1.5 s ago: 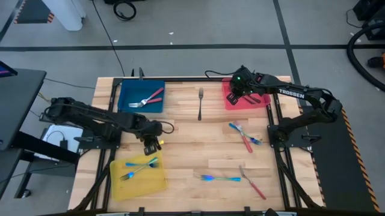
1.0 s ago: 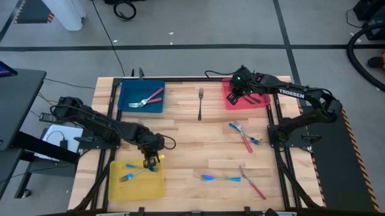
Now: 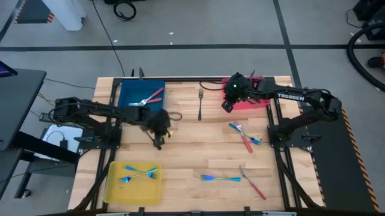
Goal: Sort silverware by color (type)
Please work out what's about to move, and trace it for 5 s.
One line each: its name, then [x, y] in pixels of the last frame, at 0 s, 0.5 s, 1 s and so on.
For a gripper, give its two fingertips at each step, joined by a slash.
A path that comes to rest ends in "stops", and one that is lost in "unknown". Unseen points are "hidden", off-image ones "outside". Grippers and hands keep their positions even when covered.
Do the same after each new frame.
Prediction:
robot's left gripper: [167, 132]/[167, 134] [184, 110]/[186, 113] [192, 88]/[194, 91] [203, 94]/[205, 96] [201, 97]/[204, 99] [198, 102]/[201, 104] [199, 99]/[201, 101] [182, 99]/[183, 102] [168, 83]/[170, 86] [160, 73]/[162, 77] [159, 72]/[160, 76]
robot's right gripper: [224, 99]/[225, 96] [221, 100]/[222, 98] [221, 94]/[223, 92] [224, 89]/[227, 87] [226, 88]/[229, 86] [226, 87]/[228, 86] [227, 89]/[230, 87] [216, 96]/[218, 94] [202, 97]/[204, 95] [194, 93]/[197, 91] [197, 101]/[200, 100]

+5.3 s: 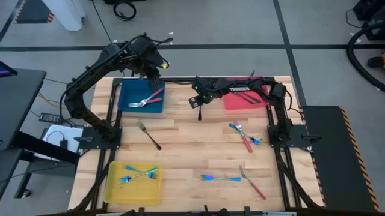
dark metal fork: [200, 103] [203, 103] [209, 105] [208, 106] [222, 98] [237, 90] [242, 91] [244, 94] [244, 97] stops
robot's right gripper: [198, 103]/[201, 102] [203, 104]/[206, 103] [209, 105]/[210, 105] [207, 106]/[207, 106] [208, 95]/[208, 95] [229, 80]/[229, 80] [244, 88]/[244, 88] [244, 93]/[246, 92] [245, 97]/[247, 95] [243, 116]/[245, 113] [242, 128]/[245, 126]

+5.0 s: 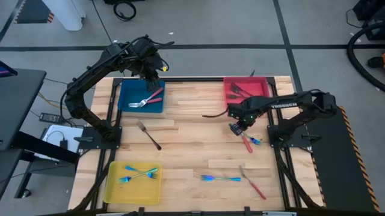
pink-handled fork: [244, 137] [244, 137] [243, 136] [242, 135] [238, 131] [226, 119] [213, 102] [206, 106] [201, 109] stops
robot's left gripper: [158, 75]/[159, 78] [158, 74]/[159, 78] [158, 74]/[160, 78] [159, 73]/[160, 77] [159, 73]/[160, 77] [174, 96]/[174, 99] [198, 107]/[198, 111] [203, 111]/[203, 115] stops
robot's right gripper: [242, 128]/[245, 126] [240, 131]/[243, 130] [239, 131]/[241, 130] [239, 130]/[239, 130] [235, 128]/[236, 128] [218, 116]/[218, 116] [210, 97]/[211, 96] [202, 104]/[202, 104] [197, 109]/[198, 108] stops

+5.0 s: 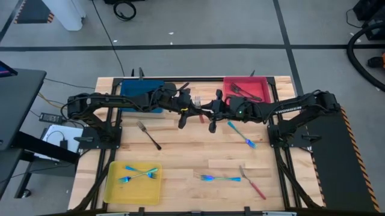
pink-handled fork: [200, 110] [188, 101] [161, 95] [146, 95] [150, 99] stops
robot's left gripper: [203, 112]/[203, 113] [191, 102]/[191, 103] [166, 87]/[167, 88] [147, 90]/[147, 91] [147, 97]/[148, 98] [148, 97]/[150, 100] [153, 103]/[154, 106] [158, 117]/[158, 122] [157, 125]/[157, 130] [150, 130]/[149, 134] [147, 133]/[146, 137]
robot's right gripper: [196, 110]/[197, 108] [202, 103]/[203, 99] [211, 95]/[212, 91] [215, 93]/[217, 89] [215, 93]/[217, 89] [215, 93]/[217, 90] [215, 96]/[217, 92] [216, 98]/[218, 94] [215, 102]/[216, 98] stops

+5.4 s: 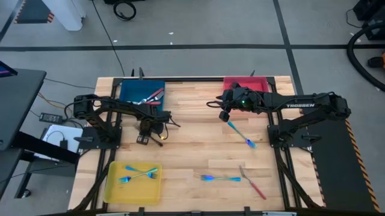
dark metal fork: [148, 135] [150, 135] [171, 128] [187, 118] [199, 106] [205, 101] [211, 98] [221, 94] [232, 90] [245, 89] [247, 93]
robot's left gripper: [148, 134]/[147, 136] [150, 136]/[150, 136] [166, 129]/[166, 129] [195, 112]/[195, 112] [205, 100]/[205, 100] [207, 98]/[207, 98] [208, 98]/[208, 98] [207, 98]/[207, 98] [202, 100]/[203, 105] [190, 107]/[190, 112] [184, 108]/[184, 113]
robot's right gripper: [215, 102]/[216, 98] [215, 102]/[216, 98] [215, 101]/[217, 97] [224, 102]/[226, 99] [219, 111]/[220, 107] [208, 102]/[211, 99] [209, 95]/[211, 92] [209, 95]/[209, 94] [224, 91]/[224, 90] [243, 89]/[243, 89] [248, 94]/[249, 94]

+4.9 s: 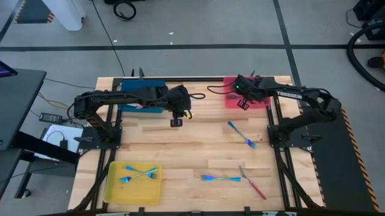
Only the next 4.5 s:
pink-handled fork: [252, 183] [252, 183] [252, 183] [252, 183] [252, 183] [252, 183] [252, 183] [252, 183] [253, 182] [247, 172]
robot's left gripper: [186, 108]/[186, 113] [178, 110]/[178, 115] [187, 114]/[187, 119] [183, 123]/[183, 127] [170, 132]/[169, 137] [172, 135]/[170, 140] [173, 131]/[172, 136] [174, 130]/[173, 135] [175, 130]/[174, 135] [180, 130]/[179, 135]
robot's right gripper: [248, 93]/[248, 93] [248, 97]/[249, 95] [245, 99]/[247, 97] [248, 126]/[250, 124] [249, 143]/[251, 140] [252, 157]/[255, 154] [247, 181]/[249, 177] [247, 182]/[249, 179] [248, 180]/[250, 176] [245, 171]/[246, 171]

